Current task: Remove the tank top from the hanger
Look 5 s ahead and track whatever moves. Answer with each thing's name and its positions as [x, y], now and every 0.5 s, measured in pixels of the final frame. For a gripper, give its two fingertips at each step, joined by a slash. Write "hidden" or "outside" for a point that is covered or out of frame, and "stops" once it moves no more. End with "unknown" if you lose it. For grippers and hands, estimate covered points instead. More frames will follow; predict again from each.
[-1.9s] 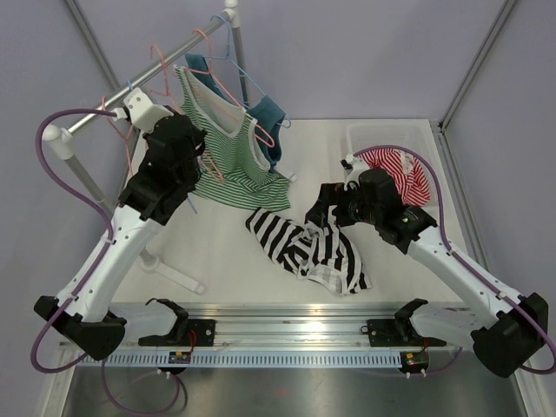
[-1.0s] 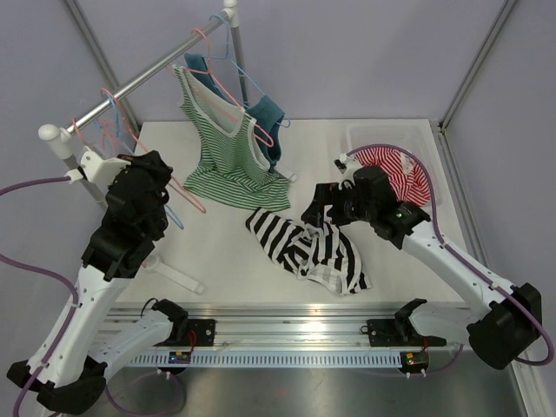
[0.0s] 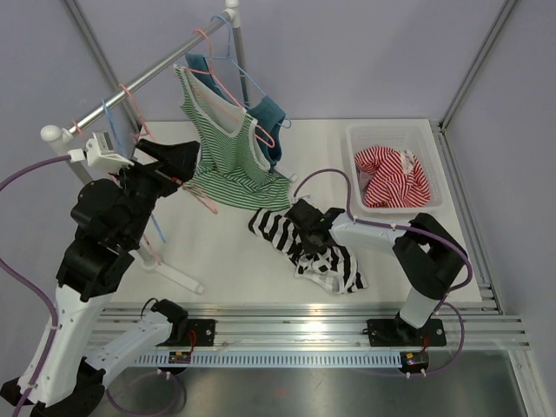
black-and-white striped tank top: [310, 251] [327, 197] [360, 183] [389, 160] [386, 172] stops
green-and-white striped tank top: [230, 153] [230, 153] [230, 153] [230, 153] [230, 153] [230, 153] [230, 153] [232, 154] [236, 157] [241, 167] [245, 207]
pink hanger: [160, 156] [145, 135] [149, 138] [165, 134] [161, 143] [169, 140] [163, 144] [159, 156] [164, 148] [165, 142] [161, 147]
pink hanger: [222, 93] [222, 93] [222, 93] [222, 93] [222, 93] [222, 93] [222, 93] [223, 94] [223, 93] [215, 102] [246, 170]
robot's left gripper: [175, 158]/[197, 142] [186, 157]/[210, 149] [208, 157]/[230, 161] [214, 138]/[239, 141] [186, 113]/[219, 106] [208, 101]/[246, 93] [224, 96]/[252, 88] [225, 92]/[228, 91] [219, 89]/[219, 89] [226, 88]/[226, 88] [236, 158]/[236, 158]
robot's right gripper: [312, 249]/[313, 249] [329, 197]/[331, 196] [368, 170]/[369, 170] [399, 136]/[400, 136] [384, 172]/[386, 172] [387, 134]/[417, 141] [376, 147]/[405, 154] [368, 158]/[393, 160] [365, 159]/[390, 161] [360, 158]/[381, 156] [315, 177]/[329, 170]

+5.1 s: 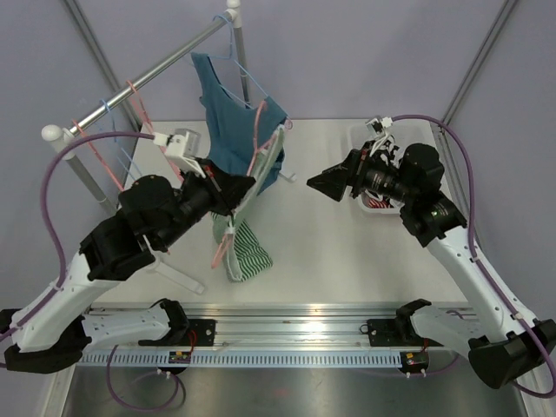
green-and-white striped tank top: [246, 215] [255, 232] [256, 232] [261, 229] [267, 225] [272, 227] [300, 248] [309, 257] [313, 262] stops
pink hanger: [161, 148] [155, 148] [153, 145] [158, 145] [164, 144] [162, 144] [161, 143] [161, 142] [162, 140] [158, 139] [151, 139]
pink hanger: [252, 182] [263, 212] [265, 208] [264, 208] [263, 209] [278, 167] [269, 102] [237, 121] [202, 131] [183, 123] [183, 128]
robot's left gripper: [253, 178]/[253, 178] [264, 210]/[264, 210] [266, 207]/[266, 207] [258, 204]/[258, 204] [259, 208]/[259, 208] [277, 170]/[277, 170] [276, 105]/[276, 105] [216, 141]/[216, 141] [202, 121]/[202, 121] [184, 122]/[184, 122] [182, 137]/[202, 115]
robot's right gripper: [309, 180]/[323, 172] [292, 178]/[311, 171] [294, 176]/[304, 173] [307, 171]/[307, 171] [318, 160]/[318, 160] [317, 166]/[317, 166] [328, 178]/[328, 178] [297, 226]/[317, 219] [301, 221]/[328, 215] [298, 226]/[324, 218] [295, 265]/[321, 253]

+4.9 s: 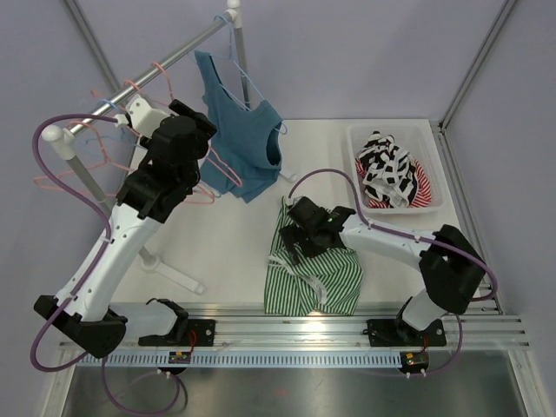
green-and-white striped tank top: [313, 262] [323, 238] [345, 193] [368, 169] [378, 170] [387, 170] [393, 169] stops
pink hanger: [151, 139] [151, 138] [154, 139] [158, 140] [161, 143] [163, 145] [163, 148] [162, 148] [163, 148] [166, 142] [167, 138]
robot's left gripper: [182, 135]/[200, 116] [190, 137]/[215, 116] [194, 159]/[221, 155] [189, 167]/[217, 171] [177, 158]/[206, 163] [170, 124]/[205, 120] [207, 108]/[244, 99] [234, 91]/[265, 81] [237, 80]/[246, 76] [239, 75]/[244, 72] [241, 79]/[243, 78]
robot's right gripper: [294, 260]/[320, 248] [304, 260]/[304, 260] [337, 186]/[337, 186] [408, 116]/[408, 116] [379, 165]/[379, 165] [372, 153]/[393, 158] [379, 127]/[408, 136] [360, 161]/[383, 164] [355, 176]/[374, 175] stops

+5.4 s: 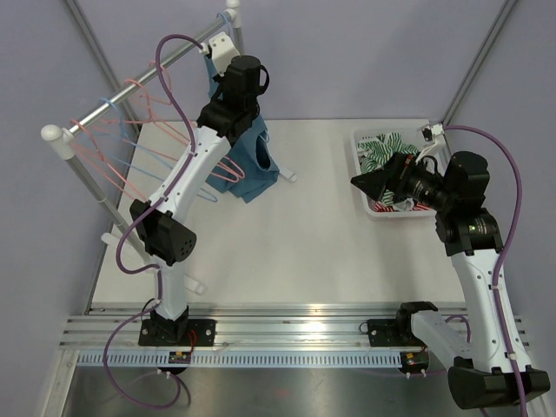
blue tank top: [241, 137] [241, 150] [241, 163] [245, 178] [263, 204] [275, 219] [283, 209] [281, 213] [296, 219] [300, 242] [300, 250]
pink hanger: [167, 136] [166, 137] [165, 138] [164, 140] [160, 146] [156, 148] [155, 146] [156, 147] [158, 149] [161, 148] [161, 144]
blue hanger: [237, 81] [239, 95] [241, 110] [248, 128] [273, 163] [289, 184] [280, 191] [286, 148] [279, 112] [243, 111] [223, 118]
robot's left gripper: [240, 79]/[240, 79] [234, 70]/[234, 70] [229, 71]/[229, 71] [256, 122]/[256, 122] [293, 185]/[293, 185] [291, 192]/[291, 192] [282, 200]/[282, 200] [278, 180]/[278, 180] [294, 104]/[294, 104] [252, 107]/[252, 107] [233, 118]/[233, 118]
robot's right gripper: [353, 179]/[372, 176] [353, 179]/[371, 175] [351, 176]/[369, 173] [347, 173]/[364, 171] [315, 177]/[332, 171] [320, 168]/[323, 167] [346, 142]/[346, 142] [327, 156]/[327, 156] [332, 166]/[332, 166] [316, 220]/[322, 218] [311, 216]/[339, 211]

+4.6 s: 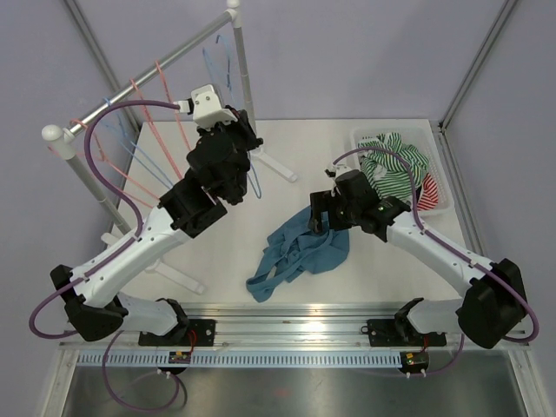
blue tank top: [300, 250] [300, 250] [300, 250] [300, 250] [302, 245] [320, 222] [379, 142] [390, 163] stops
blue hanger: [230, 113] [217, 115] [201, 106] [206, 108] [207, 107] [210, 105] [204, 110] [208, 107] [202, 110] [205, 109] [207, 109]
robot's left gripper: [243, 112]/[243, 112] [221, 112]/[221, 112] [211, 108]/[211, 108] [211, 119]/[230, 105] [209, 115]/[237, 97] [204, 147]/[230, 152] [188, 224]/[211, 249] [184, 237]/[209, 258] [179, 234]/[206, 249] [166, 232]/[196, 240] [156, 227]/[189, 222]
robot's right gripper: [310, 225]/[337, 220] [311, 215]/[339, 210] [305, 224]/[332, 218] [291, 243]/[316, 232] [300, 248]/[306, 246] [323, 209]/[324, 209] [401, 125]/[402, 126] [388, 168]/[389, 168] [379, 174]/[383, 176] [384, 145]/[410, 158] [374, 153]/[407, 158]

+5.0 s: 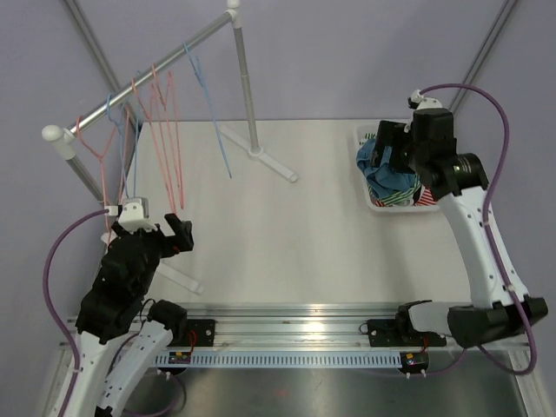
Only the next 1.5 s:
robot's left gripper: [155, 226]/[189, 221] [144, 225]/[176, 215] [151, 223]/[184, 218] [152, 224]/[185, 219]
robot's right gripper: [374, 155]/[408, 159] [395, 197]/[432, 200] [393, 211]/[428, 213] [391, 209]/[426, 212]

